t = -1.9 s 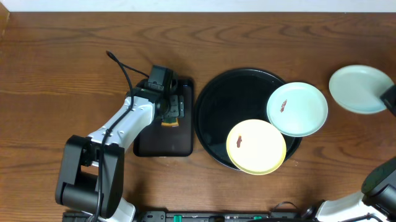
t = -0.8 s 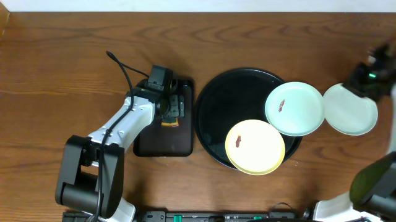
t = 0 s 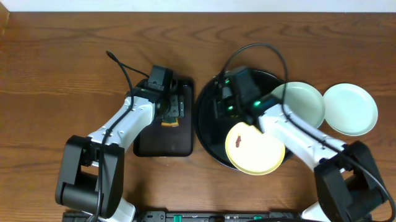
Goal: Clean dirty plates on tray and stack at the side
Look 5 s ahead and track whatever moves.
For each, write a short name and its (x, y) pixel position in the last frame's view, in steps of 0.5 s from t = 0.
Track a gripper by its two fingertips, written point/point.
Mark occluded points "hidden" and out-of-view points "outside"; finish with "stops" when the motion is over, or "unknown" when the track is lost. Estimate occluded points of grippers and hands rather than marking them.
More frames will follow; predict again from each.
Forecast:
yellow plate: (255, 147) (255, 147) (254, 147) (252, 147) (251, 147) (251, 147) (251, 147) (251, 147) (251, 147) (248, 150) (243, 140)
robot's right gripper: (211, 106)/(211, 106) (206, 114)/(206, 114) (200, 118)/(200, 118) (195, 118)/(195, 118) (212, 117)/(217, 117) (261, 131)/(269, 132) (270, 153)/(282, 156) (275, 158)/(283, 161) (272, 160)/(278, 163) (274, 164)/(276, 165) (274, 160)/(274, 160)

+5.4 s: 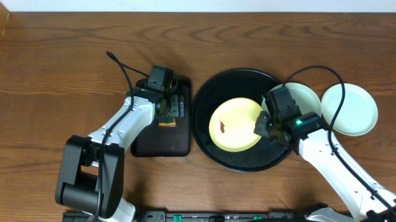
yellow plate: (238, 125) (233, 120) (230, 117) (230, 117) (230, 117) (230, 117) (230, 117) (230, 117) (231, 114) (232, 111) (232, 110)
robot's right gripper: (265, 125)/(265, 125) (260, 113)/(260, 113) (250, 114)/(264, 113) (257, 89)/(263, 88) (250, 98)/(258, 95) (248, 105)/(253, 103) (249, 102)/(253, 100) (251, 103)/(252, 102) (256, 103)/(256, 103) (257, 102)/(263, 101) (256, 102)/(264, 101)

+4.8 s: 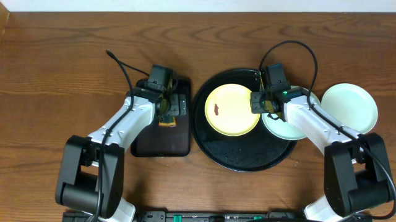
robot's left gripper: (154, 107)/(181, 106) (154, 110)/(178, 110) (162, 119)/(167, 119) (156, 112)/(171, 113) (157, 112)/(172, 113) (158, 106)/(174, 106) (158, 111)/(172, 111) (155, 114)/(170, 115) stops

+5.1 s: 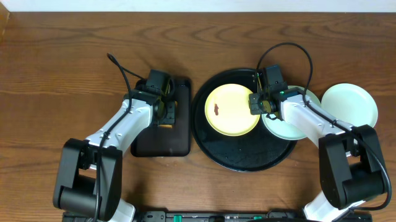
yellow and green sponge: (166, 115) (166, 115) (166, 115) (166, 115) (165, 116) (162, 116) (157, 114) (151, 112) (151, 106) (153, 98) (153, 94)
robot's left gripper: (155, 116)/(170, 116) (156, 113)/(171, 113) (157, 112)/(171, 113) (159, 113)/(169, 113) (164, 114)/(165, 114) (154, 112)/(155, 112) (149, 106)/(150, 106) (147, 109)/(149, 109) (146, 102)/(148, 102) (149, 97)/(151, 97) (150, 92)/(151, 92)

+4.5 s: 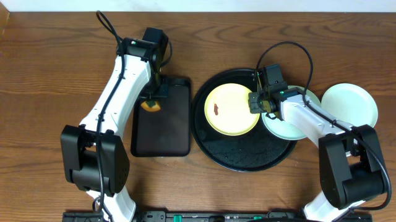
yellow and green sponge: (153, 98) (153, 94) (153, 92) (164, 91) (190, 96) (215, 101) (215, 101) (215, 101) (216, 103) stops
robot's left gripper: (149, 97)/(151, 97) (150, 92)/(151, 92) (149, 93)/(151, 93) (158, 82)/(160, 82) (207, 88)/(209, 89) (213, 98)/(214, 98) (212, 99)/(213, 99) (212, 99)/(214, 99) (213, 100)/(214, 101) (212, 103)/(213, 103) (212, 105)/(213, 105)

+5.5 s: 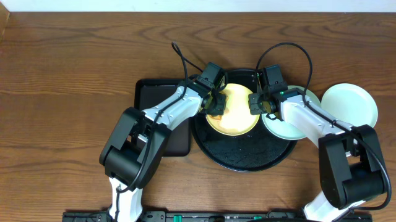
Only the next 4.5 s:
yellow plate: (232, 110) (232, 110) (232, 110) (232, 110) (232, 110) (232, 110) (234, 106) (240, 98) (245, 85) (250, 84)
yellow and green sponge: (217, 107) (225, 106) (189, 88) (166, 108) (159, 120) stops
robot's left gripper: (216, 109)/(217, 109) (231, 114)/(232, 114) (186, 76)/(187, 76) (157, 116)/(159, 115) (150, 122)/(165, 119) (146, 122)/(168, 119) stops
robot's right gripper: (258, 102)/(258, 102) (258, 102)/(258, 102) (258, 102)/(258, 102) (258, 102)/(258, 102) (257, 102)/(259, 102) (257, 102)/(259, 102) (257, 99)/(257, 99) (264, 83)/(264, 83) (259, 76)/(259, 76) (261, 75)/(261, 75)

